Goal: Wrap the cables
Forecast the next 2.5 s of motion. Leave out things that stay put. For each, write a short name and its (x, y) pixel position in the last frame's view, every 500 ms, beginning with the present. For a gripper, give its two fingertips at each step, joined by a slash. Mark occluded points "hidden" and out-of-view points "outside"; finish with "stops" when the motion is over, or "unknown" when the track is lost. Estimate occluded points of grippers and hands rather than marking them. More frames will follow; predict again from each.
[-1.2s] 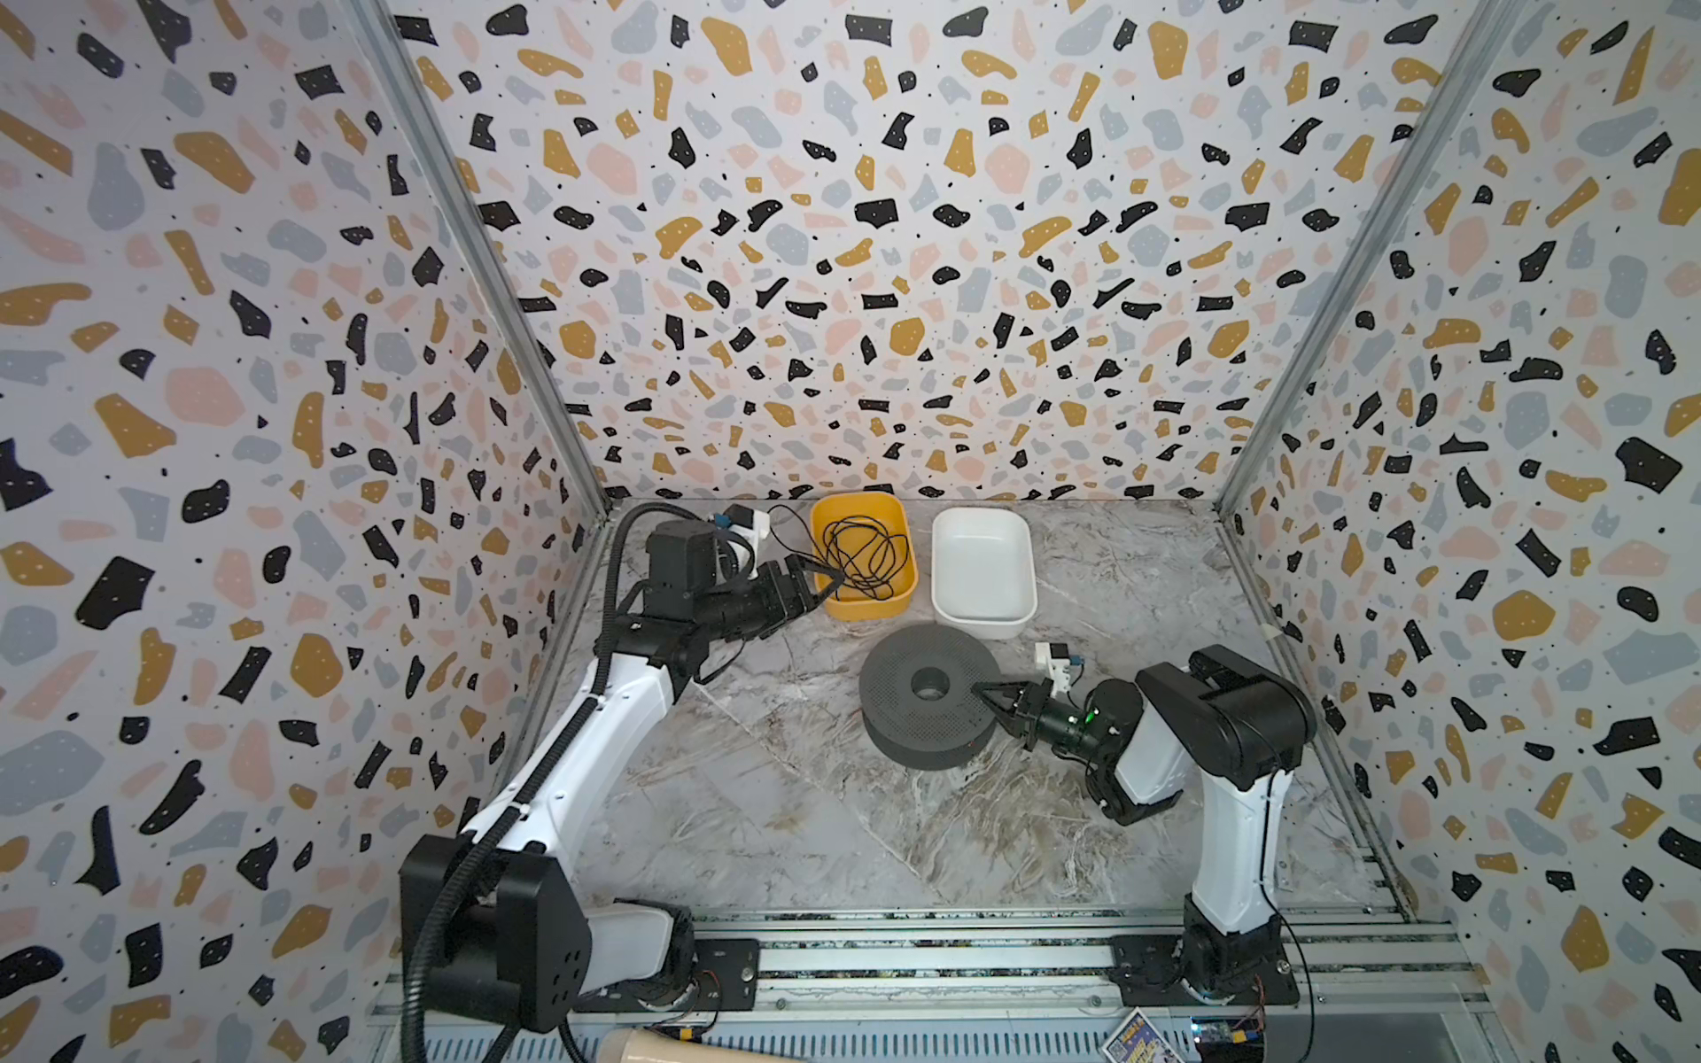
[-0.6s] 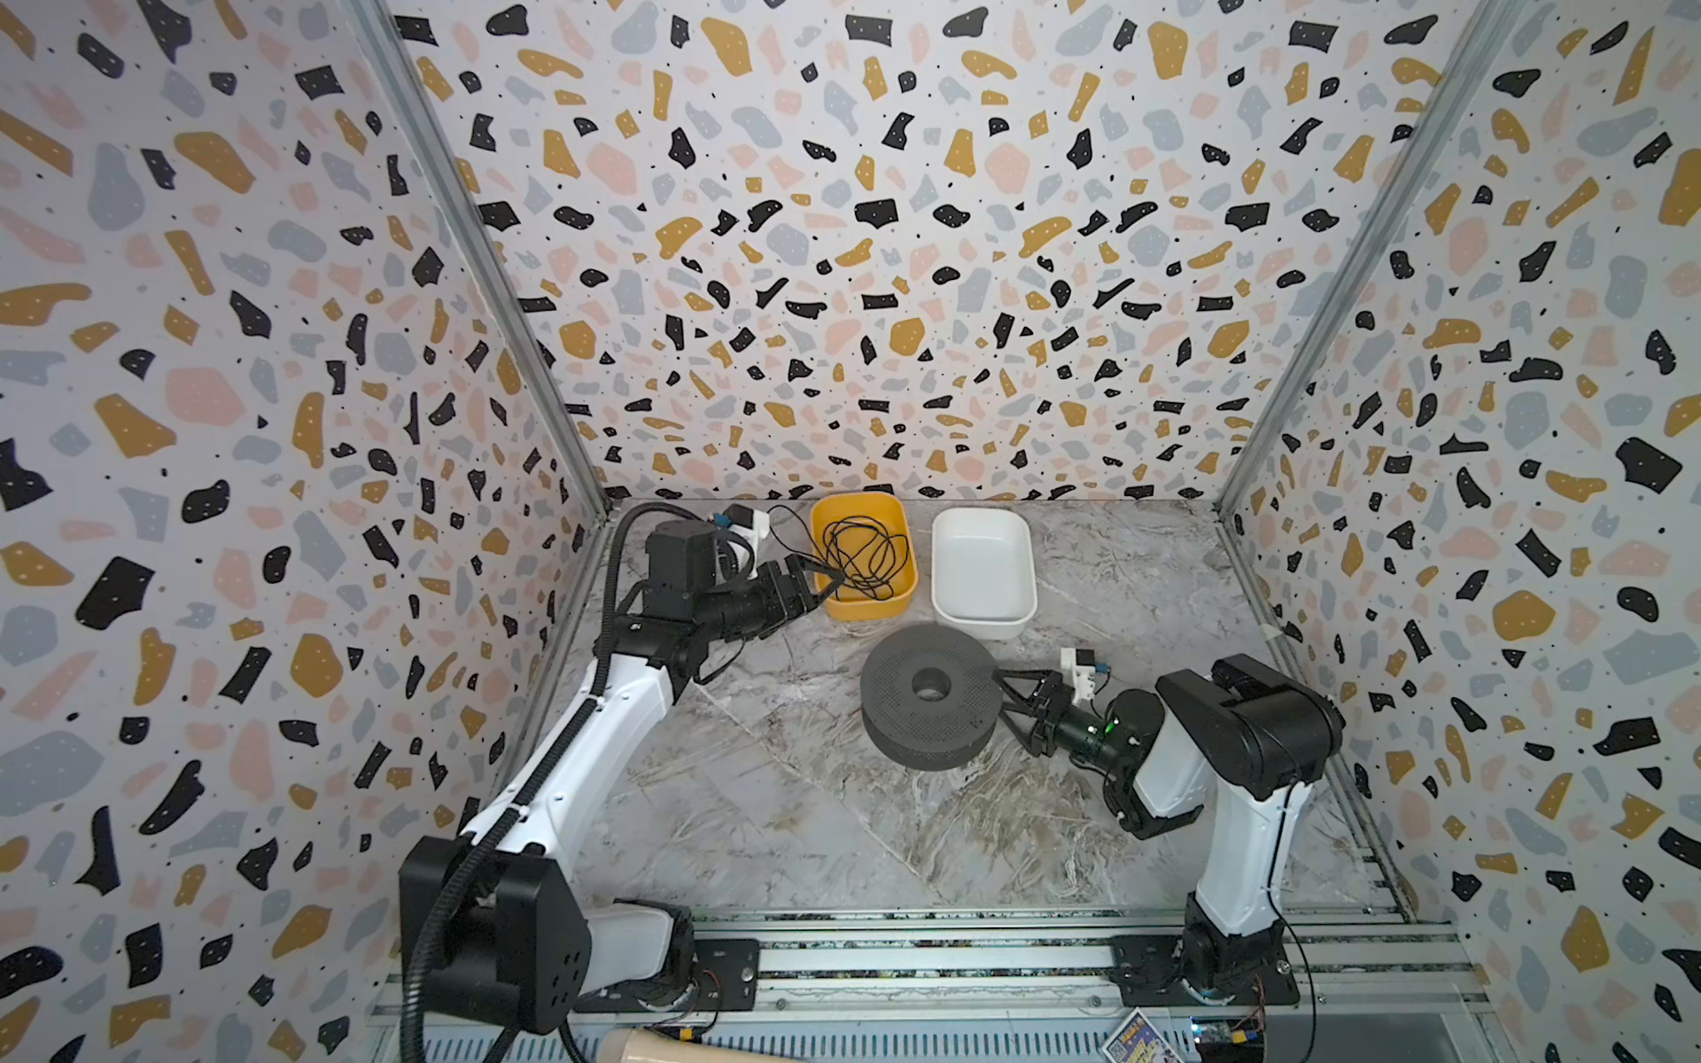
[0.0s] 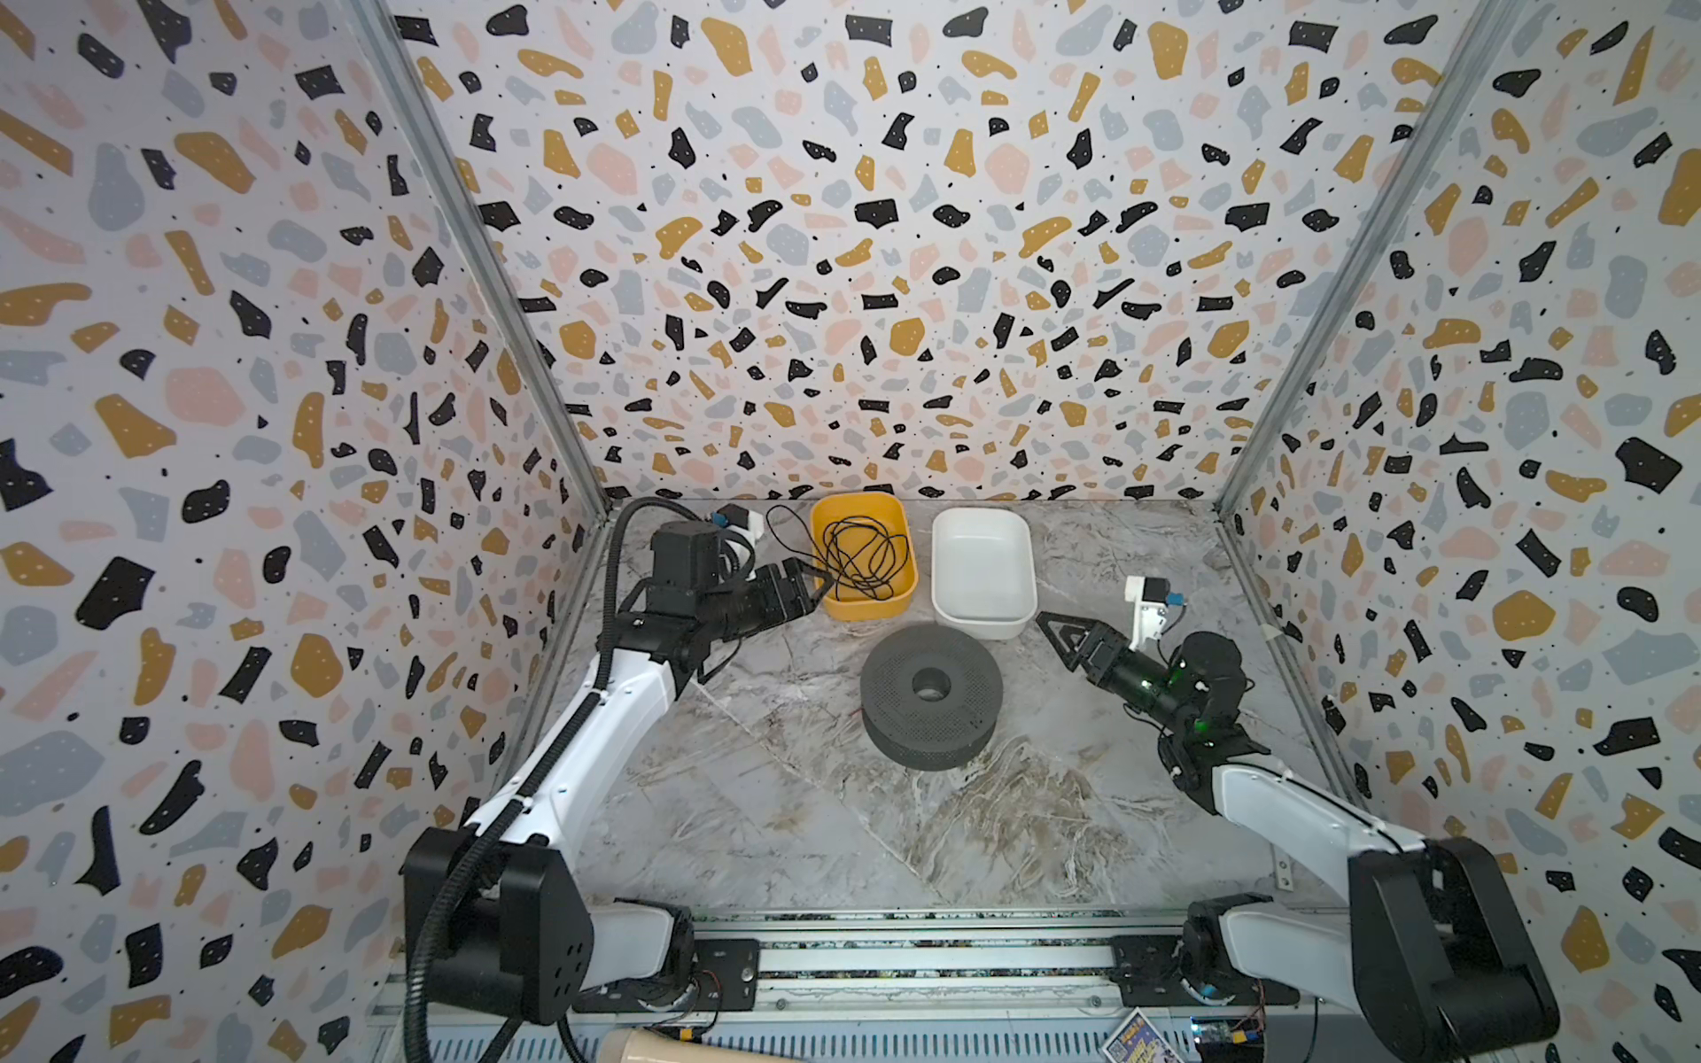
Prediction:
robot's left gripper: (787, 592)/(826, 577) (704, 620)/(767, 603) (650, 645)/(719, 635) (631, 668)/(701, 656) (605, 672)/(674, 649) (605, 672)/(673, 648)
robot's right gripper: (1043, 619)/(1062, 629) (1077, 622)/(1133, 629) (1107, 656)/(1171, 660) (1120, 672)/(1188, 675) (1124, 644)/(1191, 650) (1122, 645)/(1189, 651)

